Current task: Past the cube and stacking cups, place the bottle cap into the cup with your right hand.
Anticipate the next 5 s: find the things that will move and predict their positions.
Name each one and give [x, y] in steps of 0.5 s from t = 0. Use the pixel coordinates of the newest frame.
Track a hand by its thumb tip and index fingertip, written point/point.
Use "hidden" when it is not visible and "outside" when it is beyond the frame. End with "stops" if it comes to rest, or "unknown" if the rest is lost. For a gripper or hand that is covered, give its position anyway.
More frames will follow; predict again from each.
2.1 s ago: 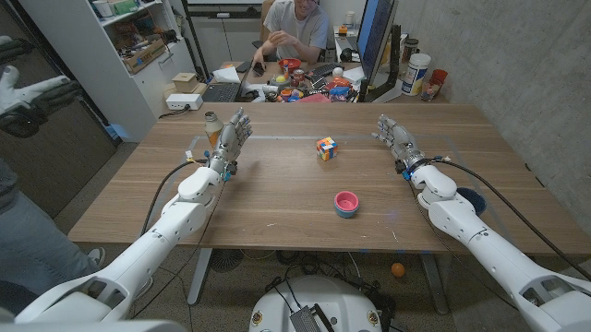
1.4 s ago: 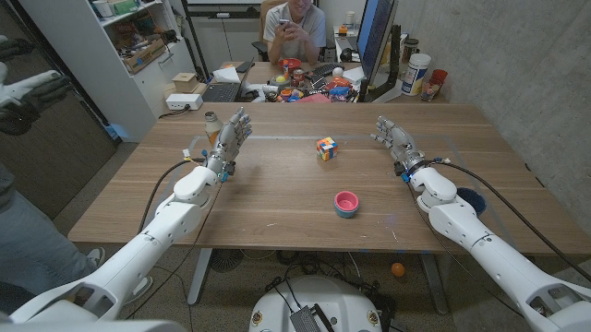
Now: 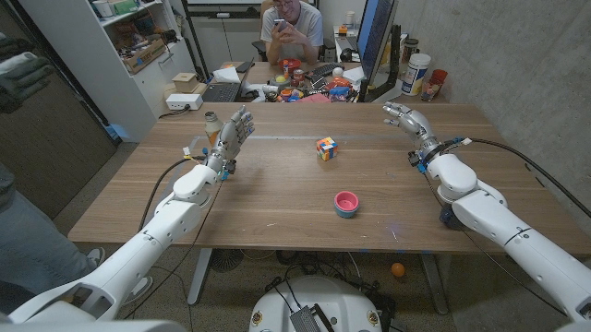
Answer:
right robot hand: [384, 121]/[385, 103] [389, 116]/[393, 103] [394, 113]/[400, 103] [398, 117]/[402, 105] [403, 124]/[406, 110] [409, 129]/[411, 115] [412, 135]/[417, 121] [415, 141]/[422, 127] [416, 146]/[424, 132] stops
gloved human hand on the right: [2, 61]/[33, 54] [5, 64]/[37, 55] [10, 68]/[41, 57] [21, 76]/[48, 64] [35, 89]/[59, 74] [48, 100]/[75, 83] [56, 112]/[87, 93] [65, 125]/[95, 102] [70, 130]/[100, 105] [73, 132]/[105, 105] [76, 135]/[109, 107]

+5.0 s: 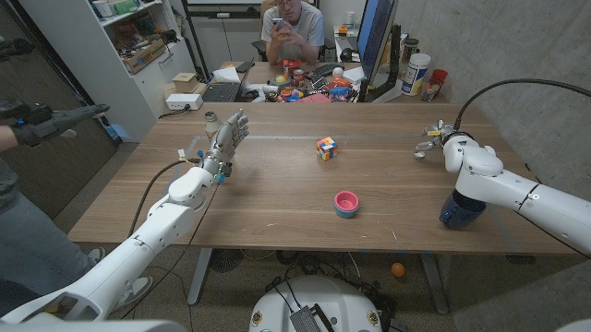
small white bottle cap: [419, 155] [419, 155] [419, 155] [419, 155] [419, 155] [419, 155] [419, 155] [418, 154] [419, 146] [425, 139] [432, 133]
right robot hand: [416, 148]/[422, 135] [416, 150]/[423, 137] [415, 155]/[424, 143] [415, 156]/[424, 145] [415, 157]/[424, 146] [416, 158]/[423, 149] [416, 158]/[422, 151] [416, 156]/[421, 150] [417, 149]/[422, 142] [424, 143]/[429, 135] [430, 137]/[435, 128]
gloved human hand on the right: [76, 135]/[109, 107] [79, 139]/[110, 113] [83, 142]/[111, 115] [87, 144]/[115, 120] [90, 146]/[119, 124] [92, 147]/[121, 126] [91, 145]/[119, 124] [89, 140]/[115, 117] [78, 127]/[102, 101] [63, 124]/[84, 97] [47, 120]/[66, 92]
bare human hand on the right: [285, 23]/[279, 31] [285, 23]/[279, 31] [285, 23]/[279, 31] [286, 24]/[279, 32] [286, 24]/[280, 32] [289, 20]/[285, 23] [294, 10]/[296, 2] [294, 13]/[297, 6] [285, 25]/[278, 31] stops

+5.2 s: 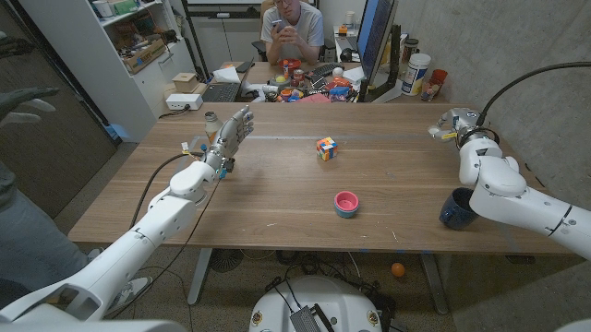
small white bottle cap: [434, 130] [441, 133] [448, 135] [453, 139] [457, 146] [462, 158] [463, 169] [464, 180] [465, 190] [465, 196] [465, 197]
left robot hand: [248, 107]/[252, 113] [249, 105]/[254, 112] [250, 103]/[255, 110] [253, 102]/[257, 105] [257, 101]/[261, 99] [260, 100]/[265, 99] [264, 100]/[269, 101] [268, 99]/[272, 103] stops
right robot hand: [432, 135]/[438, 125] [439, 137]/[445, 128] [446, 140]/[453, 131] [451, 145]/[458, 135] [455, 154]/[461, 142] [459, 165]/[466, 153] [459, 176]/[467, 165] [460, 187]/[468, 176] [460, 197]/[469, 185] [462, 203]/[469, 190] [462, 204]/[469, 190]
gloved human hand on the left: [6, 35]/[32, 44] [9, 35]/[33, 45] [12, 34]/[34, 45] [15, 34]/[34, 45] [19, 34]/[35, 45] stops
gloved human hand on the right: [41, 119]/[58, 90] [28, 116]/[39, 91] [16, 114]/[20, 92] [8, 113]/[8, 92] outside outside outside outside outside outside outside
bare human hand on the right: [286, 27]/[279, 33] [287, 27]/[279, 33] [287, 27]/[280, 33] [287, 27]/[280, 33] [287, 27]/[280, 33] [287, 28]/[280, 34] [287, 28]/[280, 34] [287, 28]/[280, 34] [289, 29]/[282, 35] [297, 34]/[293, 39] outside

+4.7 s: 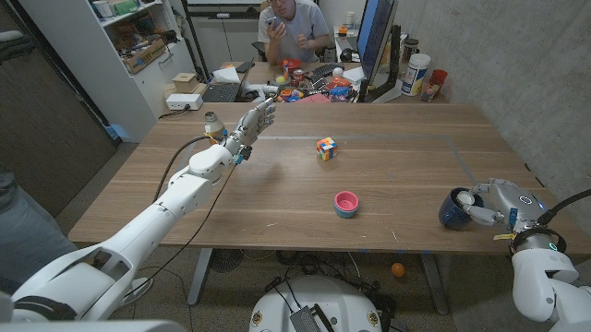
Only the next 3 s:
left robot hand: [271, 99]/[274, 104] [270, 99]/[274, 105] [269, 100]/[274, 106] [269, 100]/[274, 107] [266, 102]/[271, 109] [262, 102]/[267, 109] [258, 99]/[262, 104]
right robot hand: [463, 206]/[469, 192] [461, 203]/[469, 189] [461, 200]/[468, 186] [460, 196]/[467, 181] [456, 186]/[461, 172] [439, 168]/[442, 156] [421, 146]/[424, 135]
gloved human hand on the left: [22, 34]/[36, 45] [22, 35]/[36, 45] [20, 35]/[36, 45] [17, 36]/[35, 45] [12, 35]/[33, 45] [7, 35]/[33, 45] outside

